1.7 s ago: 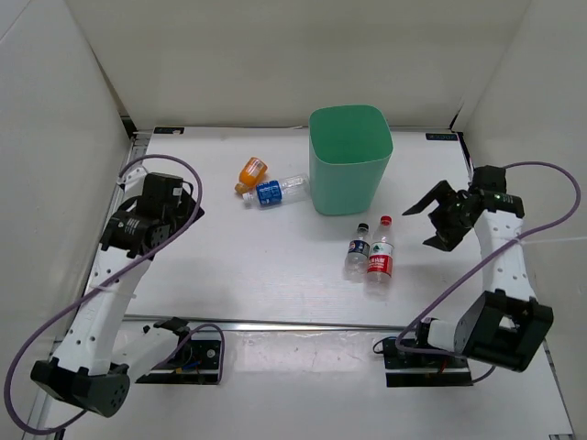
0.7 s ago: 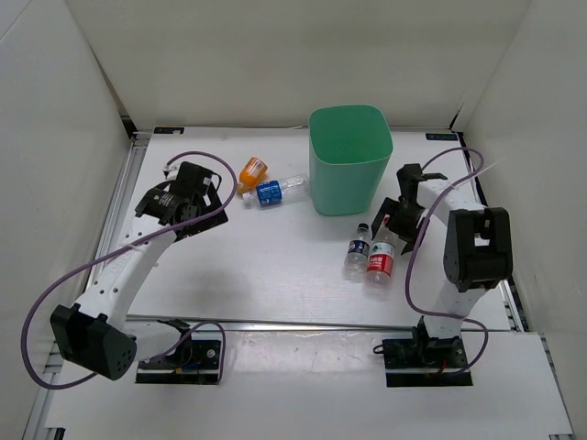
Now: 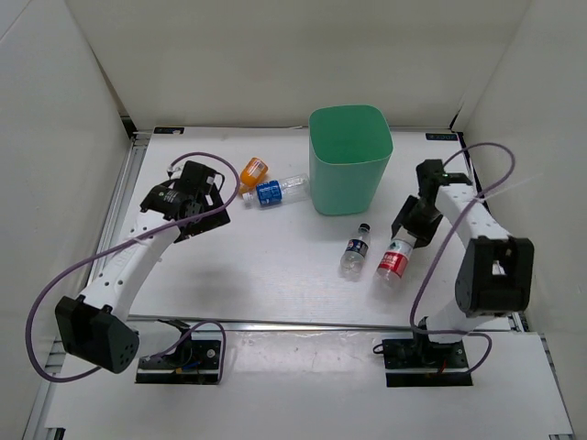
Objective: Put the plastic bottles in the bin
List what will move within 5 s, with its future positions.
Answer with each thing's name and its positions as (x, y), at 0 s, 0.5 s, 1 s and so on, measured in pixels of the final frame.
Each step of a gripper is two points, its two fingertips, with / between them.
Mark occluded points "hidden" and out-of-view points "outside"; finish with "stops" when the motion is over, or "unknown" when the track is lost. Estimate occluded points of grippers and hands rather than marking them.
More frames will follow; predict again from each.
red-label clear bottle: (395, 257) (384, 194) (373, 130) (352, 139) (333, 165) stops
small black-capped bottle: (355, 250) (355, 250) (355, 250) (355, 250) (355, 250) (355, 250) (355, 250) (358, 250) (370, 232) (380, 151) (357, 121)
robot's left gripper: (188, 235)/(220, 223) (195, 236)/(226, 224) (198, 237)/(229, 225) (202, 233)/(233, 222) (206, 225)/(237, 213) (214, 222)/(243, 210) (213, 225)/(243, 214) (206, 232)/(237, 221) (203, 239)/(233, 228) (202, 238)/(233, 226) (200, 236)/(231, 225)
robot's right gripper: (394, 238)/(411, 247) (429, 82)/(447, 95) (378, 82)/(393, 92) (356, 88)/(385, 99) (408, 165)/(441, 183) (377, 252)/(408, 262) (356, 236)/(385, 247) (344, 241)/(370, 251) (358, 253)/(374, 258) (373, 128)/(393, 134) (336, 124)/(360, 128)

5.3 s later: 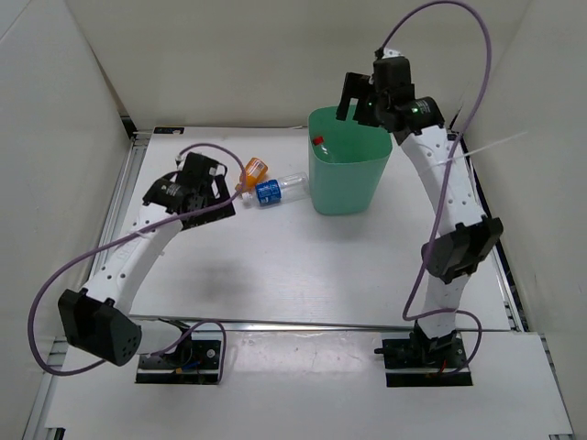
orange bottle: (251, 174) (251, 174) (251, 174) (252, 175) (253, 177) (250, 172) (254, 99) (345, 100) (359, 121) (357, 145) (356, 156)
robot's left gripper: (195, 223)/(227, 214) (226, 146)/(257, 136) (234, 139)/(262, 142) (230, 155)/(253, 160) (246, 170)/(265, 174) (245, 167)/(261, 169) (245, 92)/(263, 91) (354, 72)/(369, 75) (345, 93)/(366, 97) (277, 91)/(303, 103) (233, 145)/(254, 158)
robot's right gripper: (340, 111)/(372, 117) (363, 121)/(398, 130) (382, 139)/(417, 149) (396, 157)/(432, 166) (395, 160)/(431, 167) (395, 161)/(432, 166) (392, 165)/(428, 171) (399, 166)/(436, 174) (404, 166)/(442, 175) (404, 171)/(441, 180) (403, 174)/(440, 182)

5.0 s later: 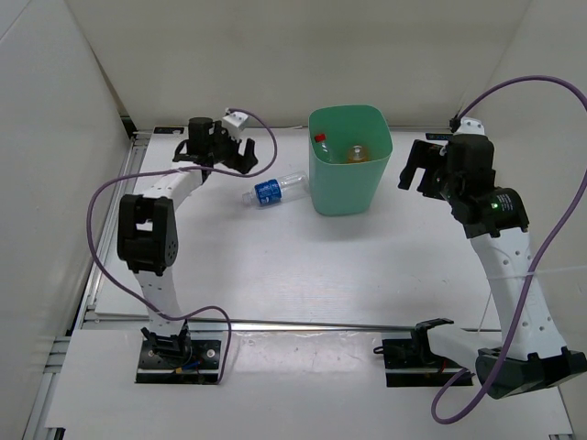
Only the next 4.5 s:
orange bottle: (356, 156) (356, 156) (356, 156) (357, 156) (358, 156) (358, 156) (358, 156) (358, 156) (356, 157) (342, 155)
blue-label clear bottle: (277, 191) (277, 191) (277, 191) (278, 195) (267, 192) (239, 104) (327, 102) (355, 106) (360, 153) (353, 154)
robot's left gripper: (236, 148)/(256, 160) (255, 167)/(272, 178) (269, 174)/(284, 183) (278, 191)/(291, 197) (271, 188)/(286, 192) (236, 96)/(256, 97) (338, 82)/(354, 89) (356, 86)/(373, 95) (335, 119)/(357, 129) (206, 150)/(241, 151)
robot's right gripper: (403, 174)/(440, 182) (404, 174)/(442, 181) (402, 177)/(440, 184) (402, 177)/(440, 184) (402, 182)/(440, 188) (402, 189)/(439, 194) (402, 190)/(439, 196) (403, 193)/(440, 199) (418, 187)/(456, 199) (413, 184)/(449, 200)

